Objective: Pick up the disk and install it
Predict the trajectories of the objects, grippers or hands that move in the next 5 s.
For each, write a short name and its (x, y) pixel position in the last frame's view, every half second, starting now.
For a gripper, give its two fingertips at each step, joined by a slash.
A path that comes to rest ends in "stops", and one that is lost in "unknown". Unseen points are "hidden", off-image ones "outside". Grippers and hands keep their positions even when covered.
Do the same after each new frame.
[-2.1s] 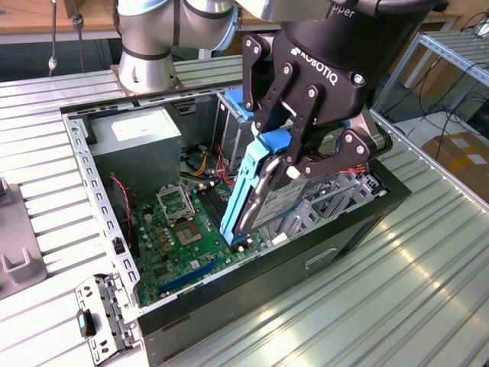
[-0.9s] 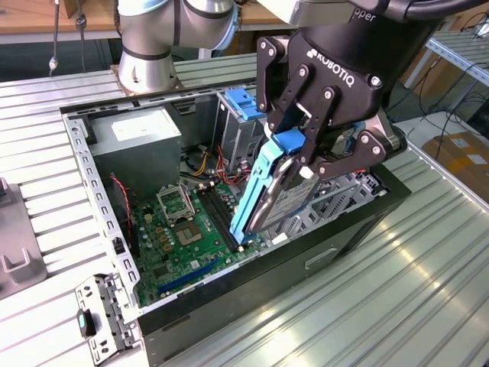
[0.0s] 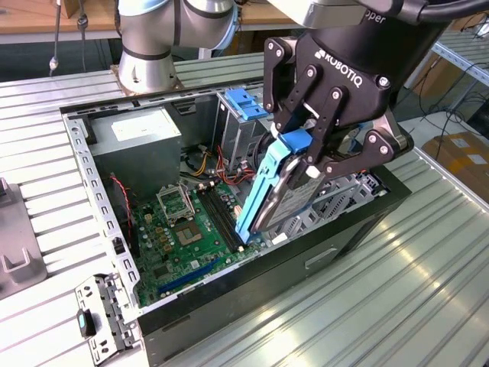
hard disk in blue caddy: (297, 177) (301, 177) (304, 176) (307, 176) (311, 176) (315, 175) (319, 175) (323, 174) (327, 173) (331, 171) (334, 170)
gripper: (281, 160)/(298, 180) (284, 160)/(301, 180) (288, 160)/(305, 180) (291, 159)/(308, 179) (294, 159)/(312, 179) (298, 159)/(316, 179) (301, 159)/(319, 179) (306, 159)/(324, 178) (310, 158)/(328, 177) (314, 157)/(332, 176) (317, 156)/(333, 175)

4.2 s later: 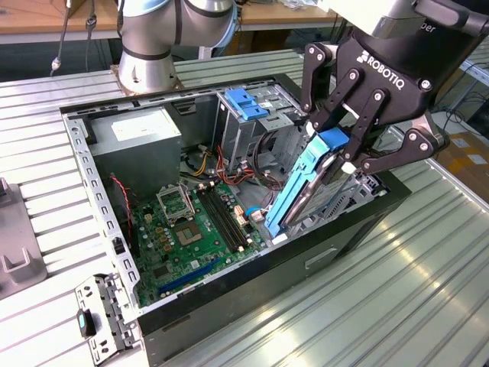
hard disk in blue caddy: (329, 172) (332, 171) (335, 170) (338, 168) (340, 168) (341, 168) (342, 168) (344, 168) (345, 168) stops
gripper: (312, 157)/(330, 176) (315, 157)/(332, 176) (319, 155)/(336, 174) (324, 154)/(340, 173) (327, 153)/(342, 172) (329, 152)/(344, 171) (329, 153)/(345, 172) (329, 154)/(345, 173) (330, 154)/(346, 173) (332, 154)/(348, 173) (334, 154)/(350, 172)

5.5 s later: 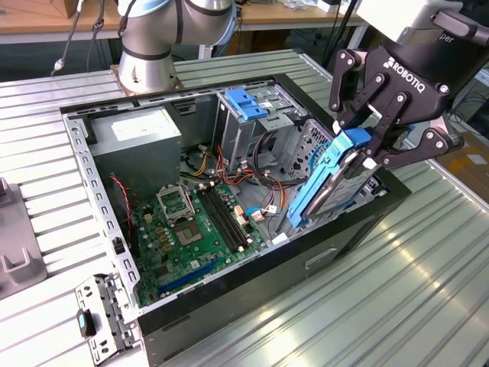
hard disk in blue caddy: (351, 167) (354, 164) (357, 161) (360, 158) (361, 154) (362, 151) (362, 149) (360, 148) (358, 148) (358, 147) (354, 145)
gripper: (337, 153)/(353, 171) (340, 152)/(356, 170) (345, 148)/(361, 165) (347, 144)/(362, 161) (351, 141)/(366, 157) (351, 137)/(366, 153) (349, 133)/(364, 148) (350, 133)/(364, 148) (348, 132)/(362, 147) (347, 129)/(361, 144) (344, 127)/(358, 142)

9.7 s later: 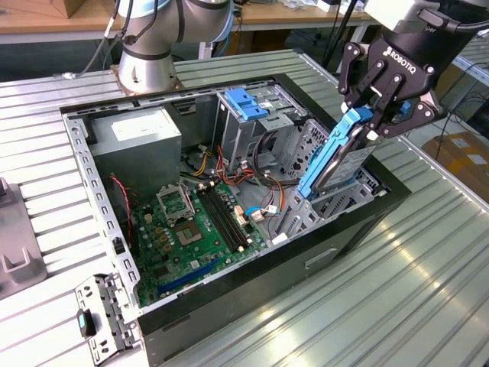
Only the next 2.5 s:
hard disk in blue caddy: (352, 148) (352, 149) (351, 150) (350, 152) (341, 166) (319, 200)

